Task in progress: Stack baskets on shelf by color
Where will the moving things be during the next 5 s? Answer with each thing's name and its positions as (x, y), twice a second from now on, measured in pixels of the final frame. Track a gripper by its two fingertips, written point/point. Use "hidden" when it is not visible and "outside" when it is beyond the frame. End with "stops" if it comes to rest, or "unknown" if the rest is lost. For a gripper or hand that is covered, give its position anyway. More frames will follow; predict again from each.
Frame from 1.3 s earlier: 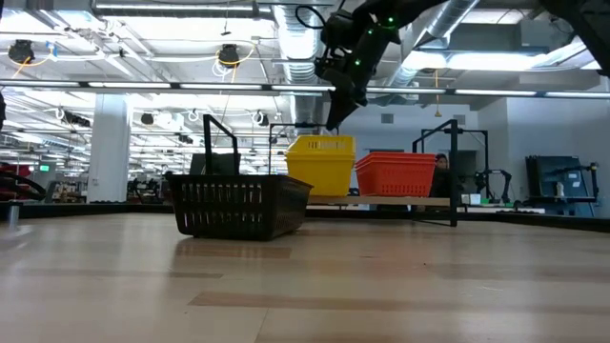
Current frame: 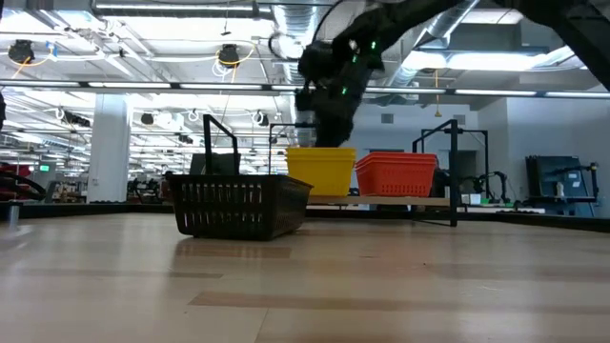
robot's left gripper: outside outside outside outside (187, 86)/(194, 82) (202, 167)/(213, 163) (217, 199)/(228, 194) (242, 153)/(252, 148) (204, 163)/(212, 161) (201, 165)/(214, 162) (203, 164)/(229, 158)
robot's right gripper: (315, 163)/(315, 163) (323, 179)/(323, 179) (322, 161)/(322, 161) (322, 127)/(322, 127) (368, 13)/(368, 13) outside outside outside stops

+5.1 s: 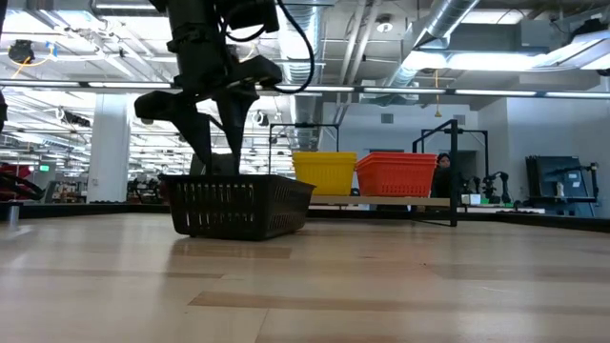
black slotted basket: (238, 207) (238, 207) (238, 207) (238, 207) (244, 203) (270, 154) (263, 22) (217, 6) (198, 5) (179, 3) (172, 3)
robot's left gripper: (208, 163)/(234, 156) (196, 175)/(222, 169) (199, 174)/(226, 167) (194, 182)/(222, 176) (200, 219)/(221, 215) (241, 157)/(241, 157) (232, 35)/(232, 35) (192, 23)/(192, 23) (167, 6)/(167, 6) (151, 17)/(151, 17) (151, 17)/(151, 17)
robot's right gripper: outside outside outside outside outside outside outside (342, 41)/(342, 41) (303, 93)/(303, 93) (312, 120)/(312, 120) (329, 104)/(329, 104)

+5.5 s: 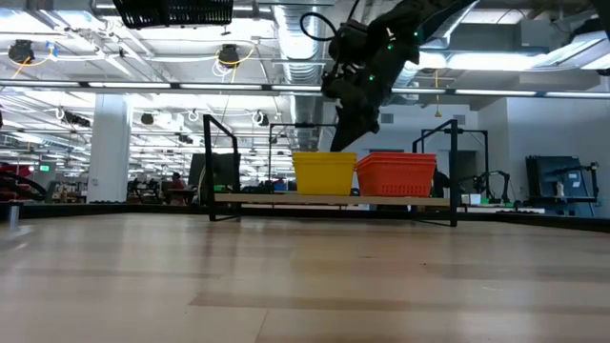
black slotted basket: (173, 4) (174, 5) (174, 5) (174, 5) (174, 5) (174, 5) (187, 12) (282, 47) (276, 116) (273, 120) (270, 124)
robot's left gripper: (151, 20)/(151, 20) (152, 20)/(152, 20) (152, 20)/(152, 20) (152, 20)/(152, 20) (151, 20)/(151, 20) (151, 20)/(151, 20) (165, 29)/(165, 29) (254, 68)/(254, 68) (243, 122)/(243, 122) (244, 129)/(244, 129) (246, 128)/(246, 128)
robot's right gripper: (329, 151)/(329, 151) (350, 163)/(350, 163) (331, 131)/(331, 131) (327, 119)/(327, 119) (336, 152)/(336, 152) (336, 154)/(336, 154) (347, 114)/(347, 114) (406, 7)/(406, 7) outside (508, 18)/(508, 18) outside

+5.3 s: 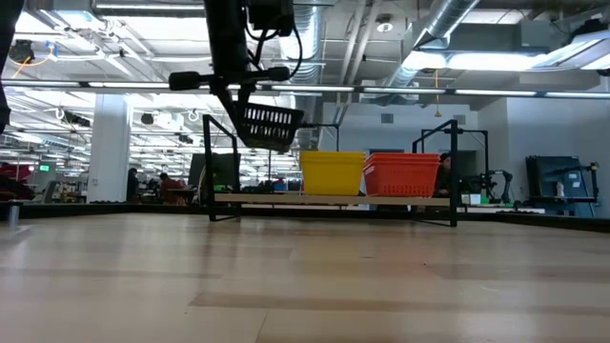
black slotted basket: (268, 127) (274, 147) (275, 161) (274, 170) (273, 177) stops
robot's left gripper: (239, 132)/(239, 132) (247, 149)/(247, 149) (248, 164)/(248, 164) (246, 164)/(248, 164) (246, 160)/(253, 160) (265, 105)/(272, 104) (252, 26)/(261, 24) (126, 34)/(140, 34) (18, 44)/(36, 46) outside outside

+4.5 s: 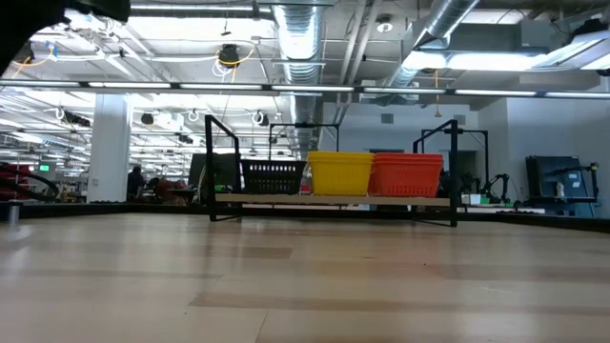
robot's right gripper: outside outside outside outside outside (523, 2)/(523, 2) (522, 4)/(522, 4) (522, 4)/(522, 4) outside stops

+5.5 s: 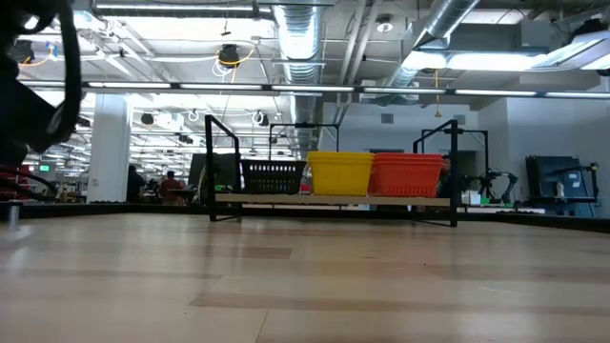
black slotted basket: hidden hidden (11, 191) (160, 111) (250, 51) (287, 47) (279, 110) (277, 127) (270, 150) (266, 164) (268, 166)
robot's left gripper: outside outside outside (144, 95)/(144, 95) (236, 13)/(236, 13) (293, 37)/(293, 37) (272, 102)/(272, 102) (279, 114)/(279, 114) (280, 133)/(280, 133) (282, 157)/(282, 157) (282, 157)/(282, 157)

